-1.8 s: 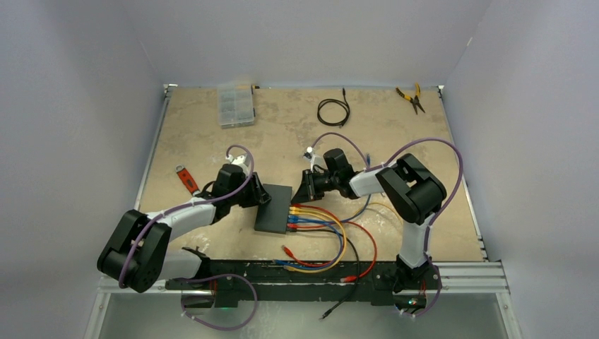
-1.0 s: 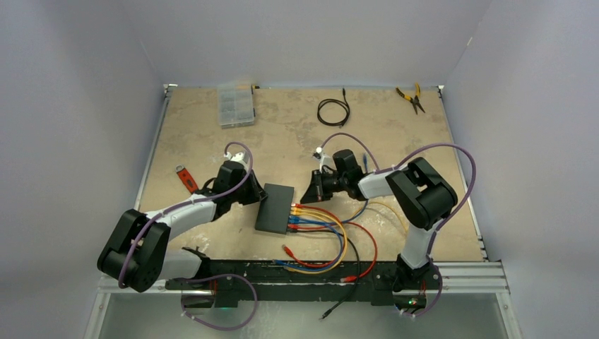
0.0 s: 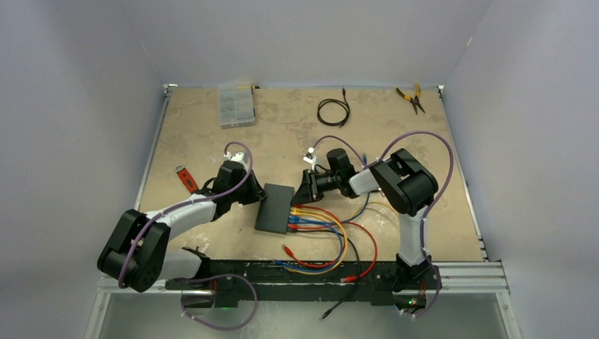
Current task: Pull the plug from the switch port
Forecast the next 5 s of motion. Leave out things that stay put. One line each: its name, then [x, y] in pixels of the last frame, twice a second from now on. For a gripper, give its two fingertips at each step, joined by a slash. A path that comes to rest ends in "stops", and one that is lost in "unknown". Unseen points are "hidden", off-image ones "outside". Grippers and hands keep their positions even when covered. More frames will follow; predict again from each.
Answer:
robot's right gripper: [291, 203]/[293, 204] [289, 204]/[292, 204] [291, 205]/[292, 205] [292, 206]/[292, 206] [294, 206]/[294, 206] [300, 207]/[300, 207] [307, 196]/[307, 196] [314, 180]/[325, 178] [318, 195]/[330, 192] [317, 204]/[326, 201] [321, 203]/[321, 203]

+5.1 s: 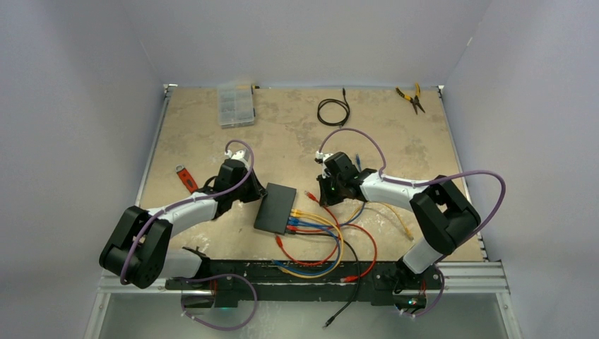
red ethernet cable: [316, 233] [316, 226] [316, 219] [326, 208] [330, 215] [330, 216] [322, 215] [320, 210] [334, 197] [352, 177] [371, 155]
yellow ethernet cable: [316, 245] [316, 245] [316, 245] [316, 245] [316, 245] [316, 245] [316, 245] [316, 245] [316, 245] [319, 241] [329, 232]
robot's right gripper: [321, 203]/[321, 203] [317, 202]/[317, 202] [326, 180]/[326, 180] [339, 165]/[339, 165] [337, 168]/[349, 168] [338, 190]/[346, 190] [335, 193]/[337, 192] [333, 190]/[333, 190] [347, 164]/[347, 164] [368, 135]/[368, 135] [389, 115]/[389, 115]

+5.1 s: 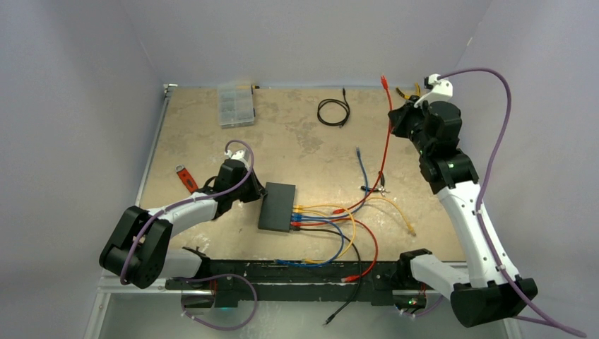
red ethernet cable: [373, 152] [379, 142] [392, 129] [409, 119] [396, 126] [384, 125] [371, 123] [355, 121] [344, 118] [340, 115] [338, 116]
yellow ethernet cable: [331, 230] [337, 218] [342, 204] [347, 198] [352, 203] [352, 214] stops
robot's right gripper: [392, 112]/[392, 112] [399, 100]/[399, 100] [418, 83]/[418, 83] [442, 79]/[442, 79] [424, 83]/[424, 83] [404, 102]/[404, 102] [376, 103]/[376, 103] [360, 106]/[360, 106] [369, 104]/[369, 104] [369, 96]/[369, 96] [363, 92]/[377, 100]

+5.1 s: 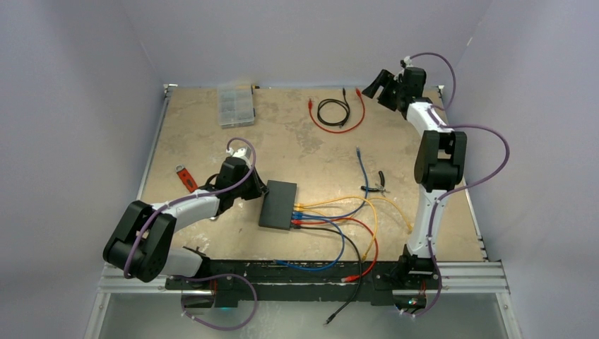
black network switch: [278, 205] [278, 206] [277, 207] [275, 206] [272, 203] [268, 199] stops
robot's left gripper: [265, 189]/[267, 189] [257, 195]/[267, 193] [256, 200]/[274, 198] [261, 200]/[275, 198] [262, 191]/[272, 189] [257, 185]/[273, 181] [247, 192]/[266, 188] [250, 199]/[265, 196] stops
robot's right gripper: [363, 93]/[378, 101] [347, 122]/[362, 127] [321, 167]/[332, 167] [295, 193]/[301, 192] [284, 197]/[287, 197] [277, 191]/[283, 191] [283, 183]/[293, 183] [290, 188]/[297, 188] [286, 196]/[291, 195] [284, 197]/[287, 197] [283, 197]/[284, 197]

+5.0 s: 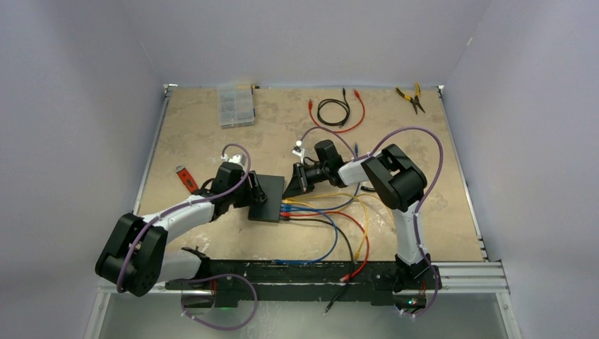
yellow ethernet cable: [341, 213] [341, 213] [341, 212] [341, 212] [354, 207] [356, 205] [356, 206] [354, 207] [347, 204] [342, 191] [335, 195]
robot's right gripper: [283, 197]/[284, 197] [283, 197]/[284, 197] [289, 197]/[290, 197] [293, 193]/[294, 193] [300, 179]/[310, 177] [308, 190]/[323, 183] [312, 190]/[331, 182] [315, 196]/[336, 186] [308, 190]/[327, 179] [302, 174]/[307, 171] [305, 168]/[305, 168]

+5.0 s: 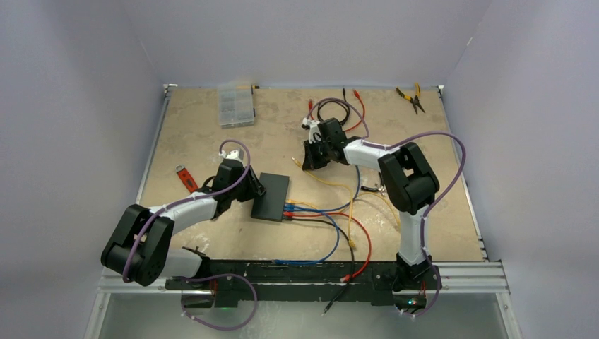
yellow ethernet cable: [335, 195] [340, 189] [344, 180] [343, 179] [350, 191] [354, 194] [354, 194] [354, 194] [354, 194] [352, 193] [338, 188]
robot's right gripper: [305, 168]/[305, 168] [315, 158]/[315, 158] [321, 136]/[321, 136] [325, 113]/[325, 113] [327, 96]/[327, 96] [320, 139]/[331, 137] [324, 174]/[344, 168] [318, 188]/[339, 178] [324, 187]/[346, 177] [324, 190]/[345, 180] [308, 182]/[328, 171]

